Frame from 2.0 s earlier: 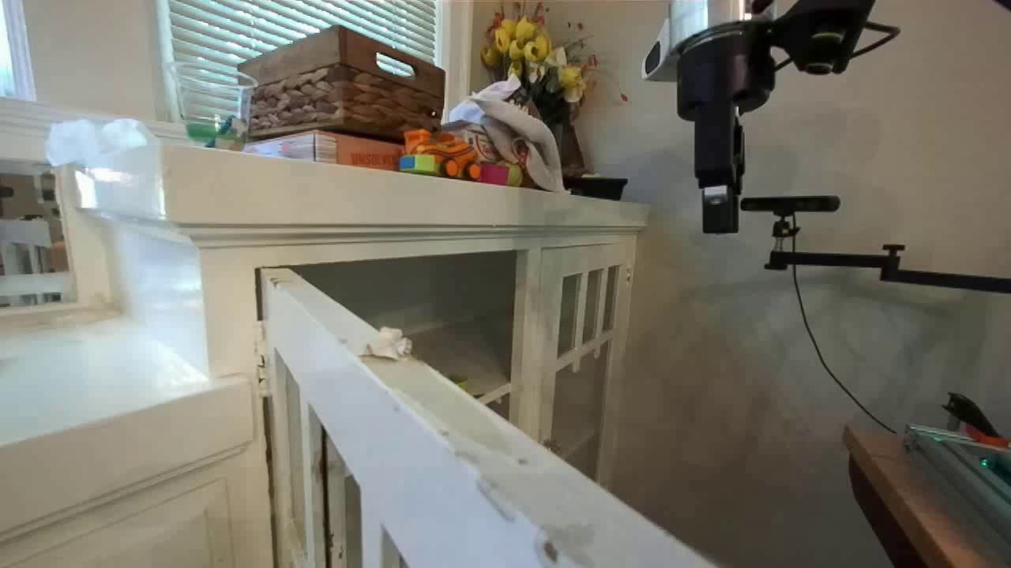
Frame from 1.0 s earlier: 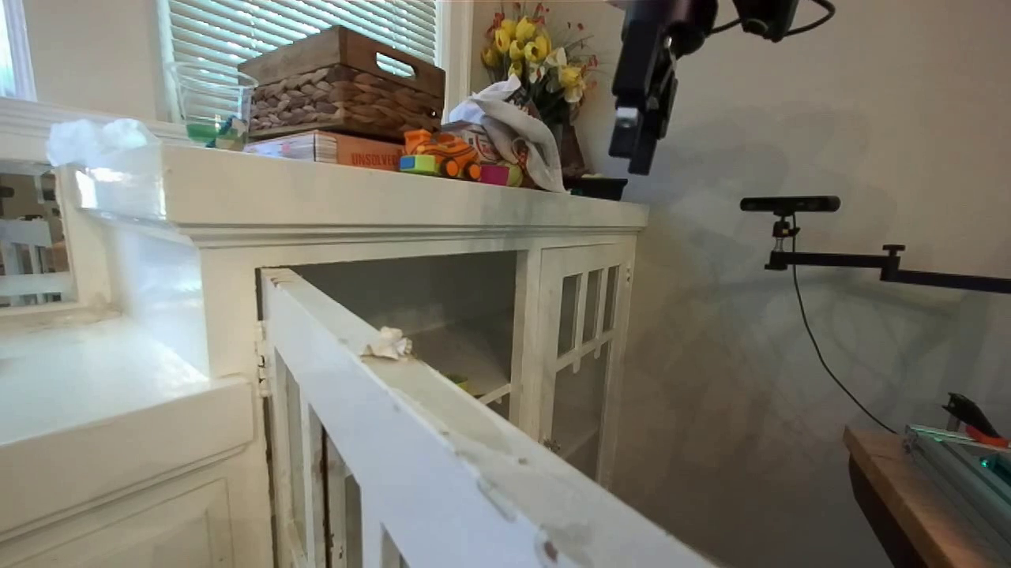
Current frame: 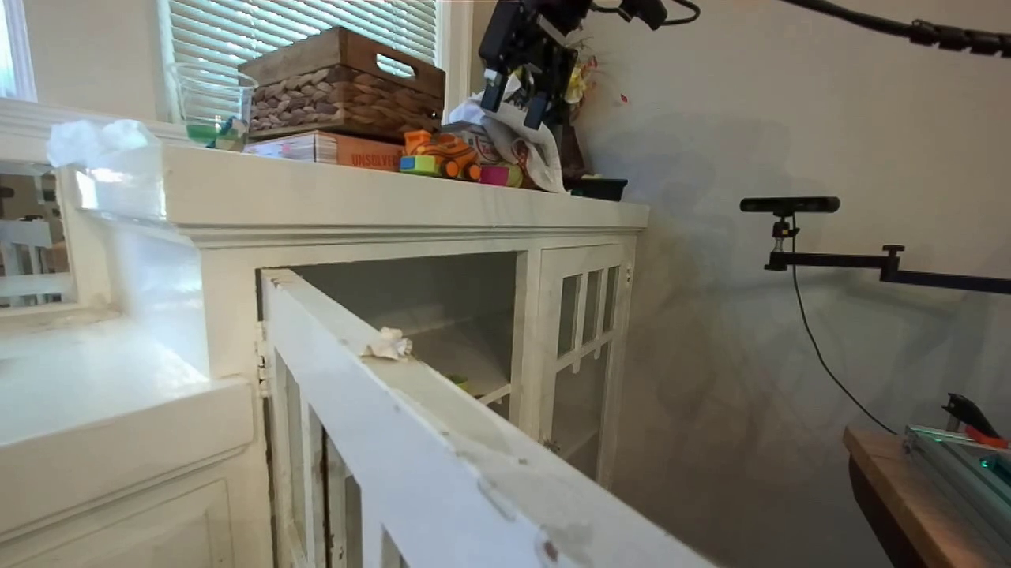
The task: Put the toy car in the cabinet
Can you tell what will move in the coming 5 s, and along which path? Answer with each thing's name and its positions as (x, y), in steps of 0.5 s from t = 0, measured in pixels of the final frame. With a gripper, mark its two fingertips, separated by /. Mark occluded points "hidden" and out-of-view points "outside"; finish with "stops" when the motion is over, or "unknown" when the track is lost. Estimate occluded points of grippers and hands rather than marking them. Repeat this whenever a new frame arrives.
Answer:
gripper: (530, 127)/(490, 111) (524, 118)/(493, 104) (507, 102)/(494, 94) (480, 113)/(476, 115) (476, 114)/(474, 117) (466, 117)/(473, 122) (449, 123)/(467, 130) (435, 131)/(459, 141) (423, 137)/(453, 148) (423, 138)/(457, 149) (428, 142)/(464, 153)

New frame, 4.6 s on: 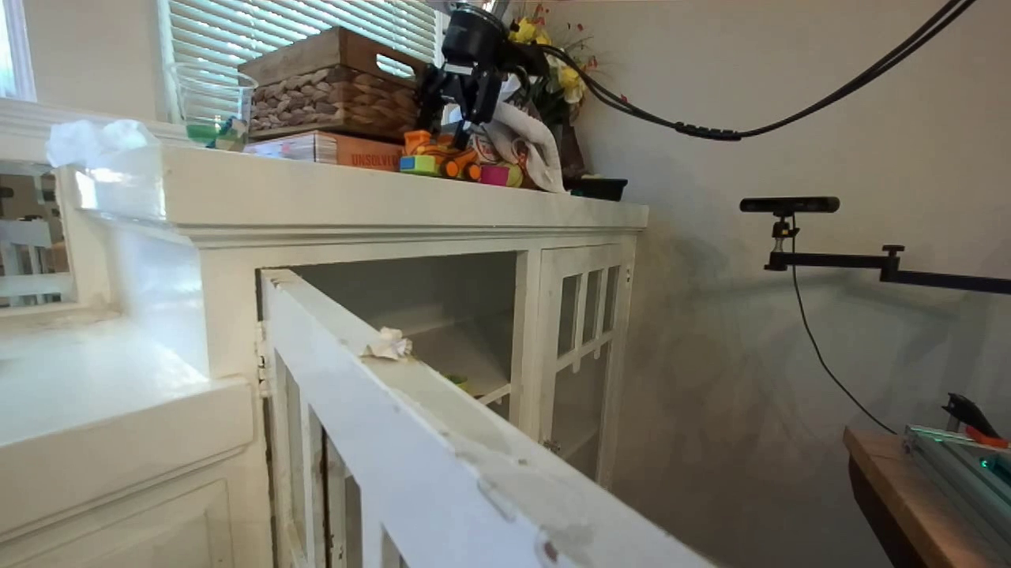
orange toy car: (441, 155) (440, 155) (439, 155) (437, 155) (431, 156) (431, 156) (431, 156) (433, 156) (453, 151) (474, 146) (492, 198)
gripper: (424, 138)/(458, 150) (428, 143)/(465, 153) (428, 143)/(461, 152) (427, 142)/(453, 149) (426, 145)/(444, 150) (436, 146)/(440, 147) (437, 147)/(441, 148) (437, 146)/(441, 147) (447, 136)/(451, 137) (478, 130)/(483, 130) (516, 161)/(522, 162)

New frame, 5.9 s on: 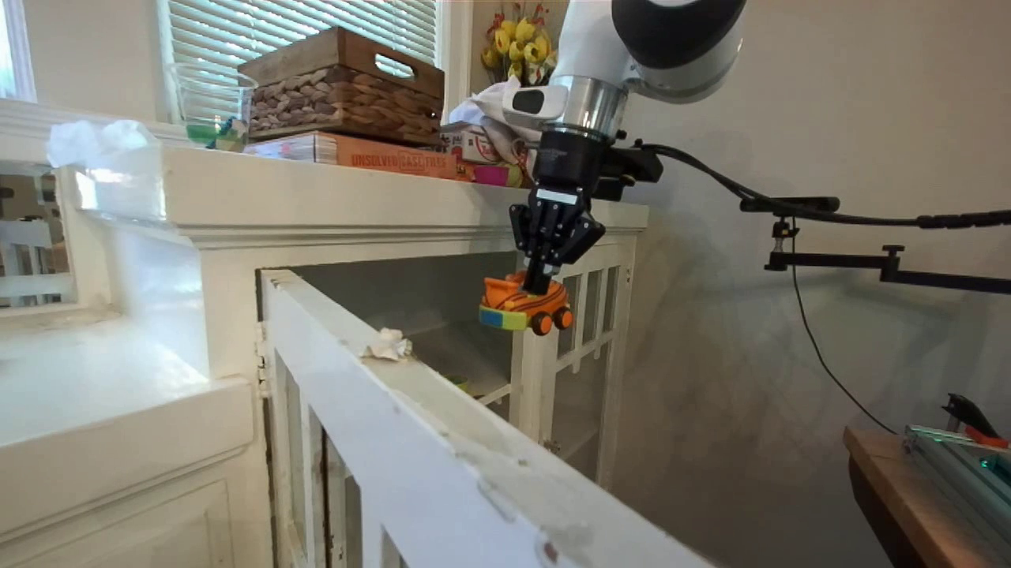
orange toy car: (526, 305) (522, 346) (529, 379) (525, 397) (520, 413) (511, 412) (493, 410) (474, 410) (452, 404) hidden hidden
gripper: (532, 290)/(538, 293) (527, 333)/(532, 337) (535, 366)/(540, 369) (540, 389)/(545, 393) (524, 399)/(528, 403) (521, 399)/(525, 402) (498, 398)/(502, 402) (479, 401)/(482, 405) (456, 393)/(458, 397) (437, 393)/(439, 397) (426, 394)/(428, 398)

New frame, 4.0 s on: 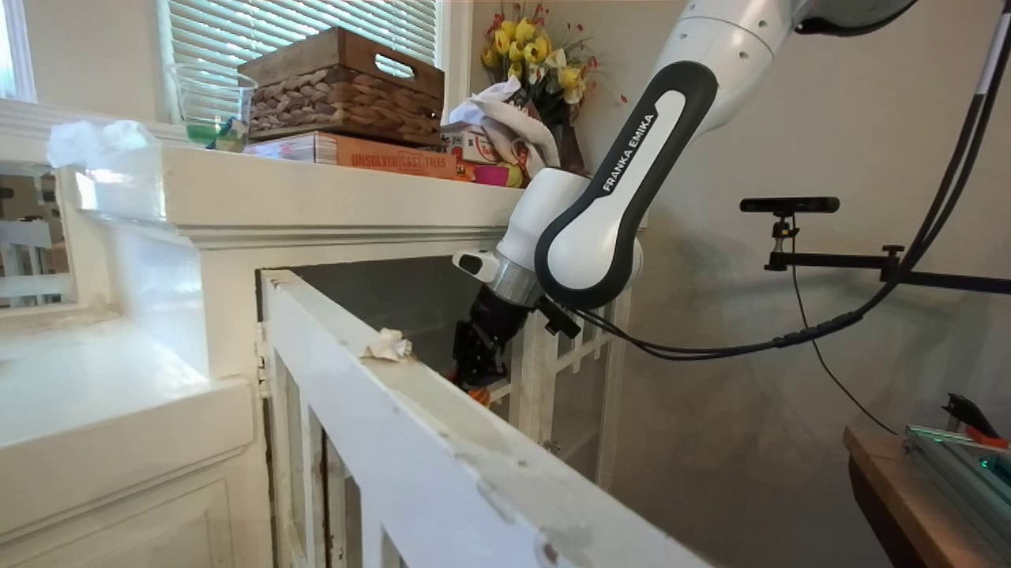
gripper: (456, 393)/(458, 397) (437, 393)/(439, 397) (426, 394)/(428, 398) (416, 393)/(417, 398) (405, 392)/(407, 397) (399, 392)/(401, 396) (395, 386)/(400, 400) (388, 369)/(401, 405) (403, 375)/(419, 417) (451, 370)/(470, 408) (468, 364)/(491, 399)

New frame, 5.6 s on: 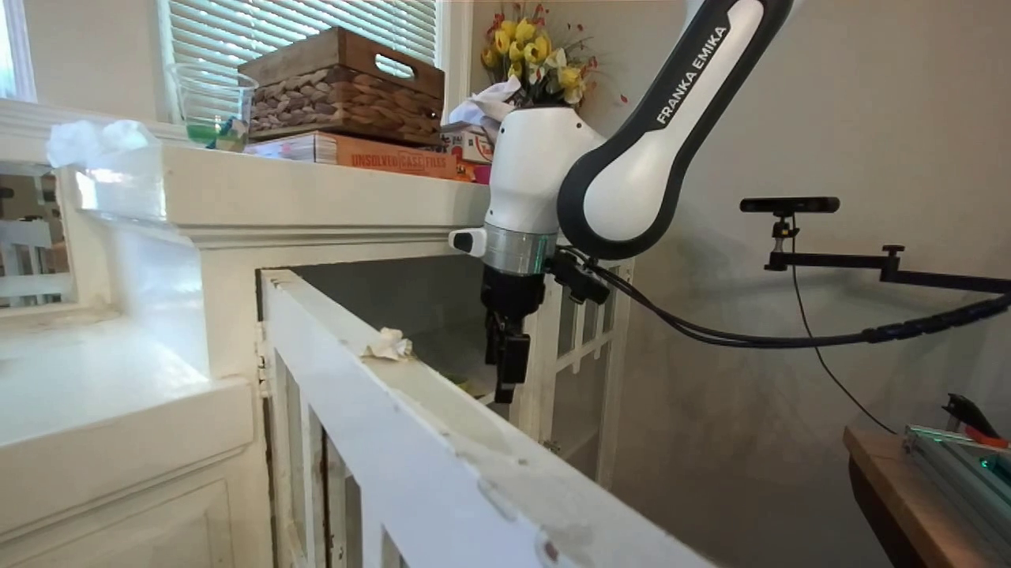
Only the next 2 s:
gripper: (492, 364)/(502, 400) (519, 352)/(524, 387) (537, 323)/(535, 350) (549, 301)/(541, 323) (554, 280)/(541, 297)

